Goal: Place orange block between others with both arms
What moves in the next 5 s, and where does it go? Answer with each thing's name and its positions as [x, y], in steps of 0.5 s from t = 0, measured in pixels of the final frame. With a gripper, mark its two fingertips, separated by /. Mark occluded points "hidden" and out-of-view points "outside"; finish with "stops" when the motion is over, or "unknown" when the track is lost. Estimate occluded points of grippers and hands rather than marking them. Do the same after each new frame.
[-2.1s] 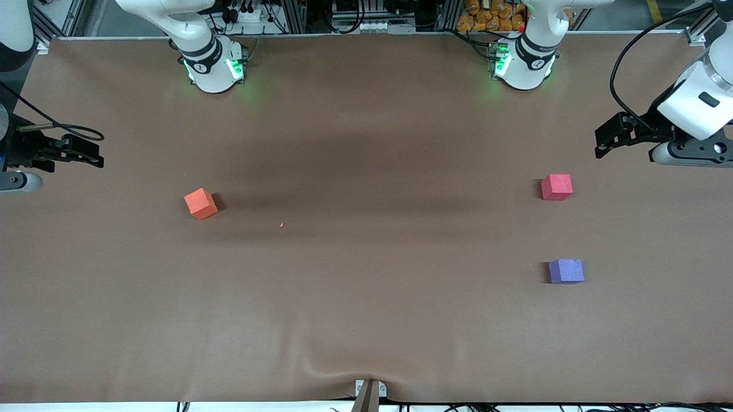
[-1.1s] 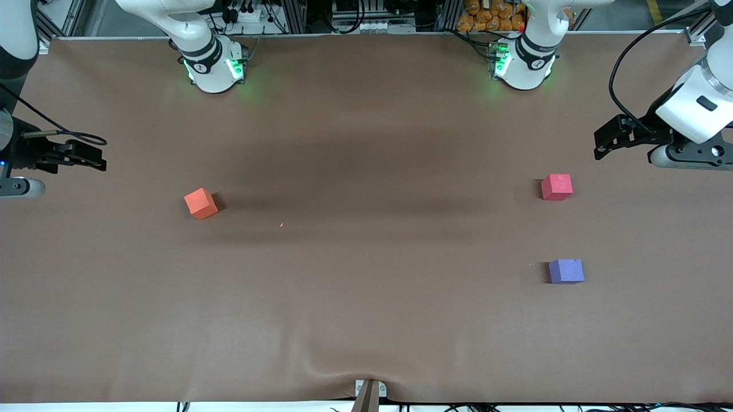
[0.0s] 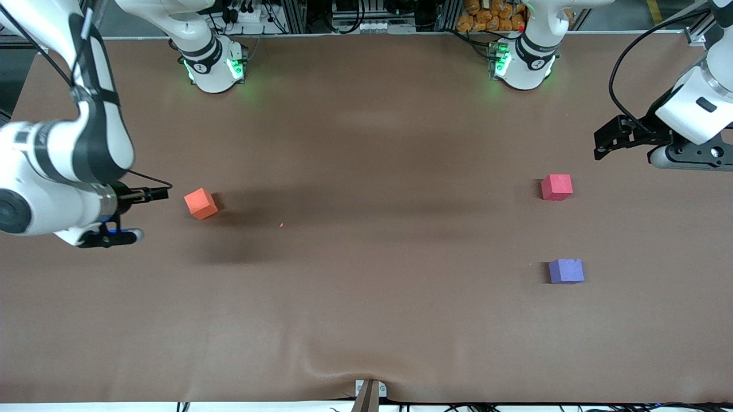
orange block: [200, 204] [200, 204] [200, 204] [201, 205] [202, 206] [223, 204] [269, 200] [315, 196] [344, 191] [351, 191] [354, 198]
robot's left gripper: [598, 156]/[646, 159] [597, 157]/[646, 159] [598, 157]/[646, 159] [599, 157]/[648, 159] [599, 157]/[648, 159] [599, 157]/[648, 159] [599, 157]/[648, 159] [601, 158]/[649, 160] [604, 160]/[652, 161] [591, 151]/[638, 154] [550, 144]/[595, 151]
robot's right gripper: [129, 195]/[164, 192] [161, 204]/[193, 200] [178, 208]/[208, 202] [184, 205]/[213, 200] [190, 205]/[211, 200] [192, 218]/[209, 214] [252, 224]/[268, 222] [324, 196]/[340, 197] [339, 186]/[354, 188] [335, 184]/[359, 187] [301, 199]/[330, 203]

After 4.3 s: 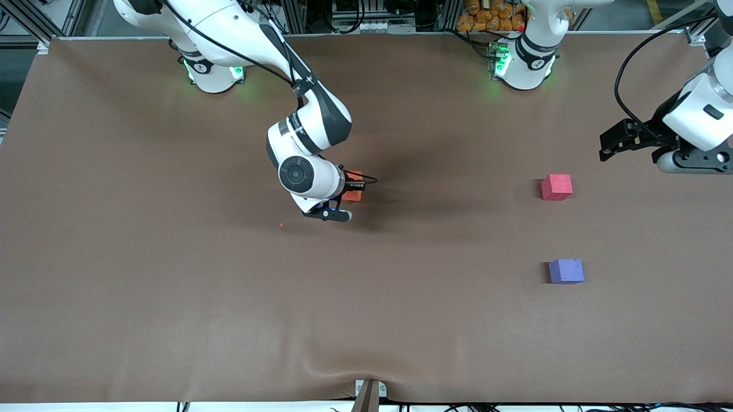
orange block: [349, 188] [354, 197] [354, 198] [354, 198] [354, 198] [354, 198] [354, 198] [354, 198] [354, 198] [357, 202] [359, 203]
robot's left gripper: [602, 157]/[650, 159] [562, 145]/[609, 151] [537, 145]/[581, 153] [535, 144]/[579, 152] [535, 144]/[579, 152] [478, 153]/[517, 164] [421, 167]/[456, 180] [345, 154]/[373, 173] [336, 170]/[360, 190] [347, 194]/[370, 212] [348, 198]/[373, 213]
robot's right gripper: [340, 183]/[358, 185] [320, 194]/[349, 199] [250, 197]/[280, 202] [183, 190]/[218, 194] [110, 189]/[152, 188] [57, 184]/[100, 181] [52, 184]/[97, 181] stops

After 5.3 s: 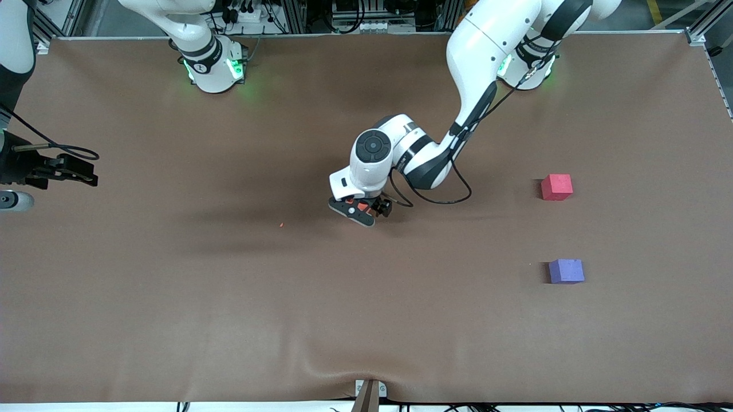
orange block: [361, 204] [361, 199] [366, 202] [436, 205] [519, 205] [575, 211] [567, 221] [566, 228] stops
robot's left gripper: [350, 198]/[376, 212] [349, 194]/[373, 205] [357, 198]/[373, 205] [415, 196]/[434, 201] [510, 200]/[532, 201] [569, 206]/[589, 204] [556, 221]/[574, 220] [558, 225]/[576, 223] [560, 229]/[576, 227] stops

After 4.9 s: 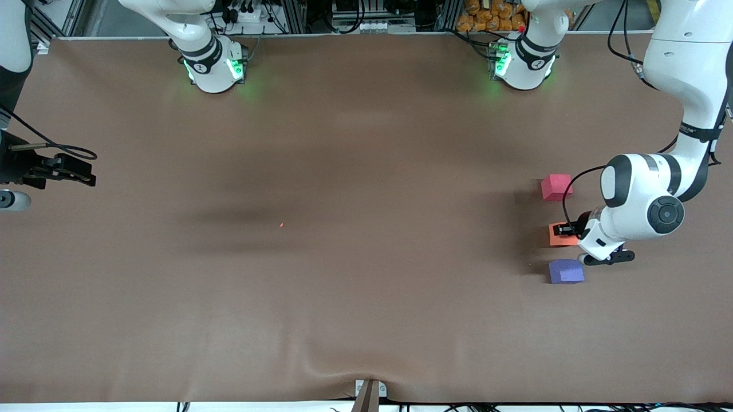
robot's left gripper: [557, 231]/[573, 229] [554, 233]/[580, 230] [555, 235]/[584, 231] [567, 234]/[600, 231] [576, 207]/[618, 208] [583, 180]/[629, 181] [614, 144]/[664, 144] [616, 139]/[666, 139] [601, 132]/[650, 133] [598, 130]/[647, 132] [623, 129]/[670, 127]

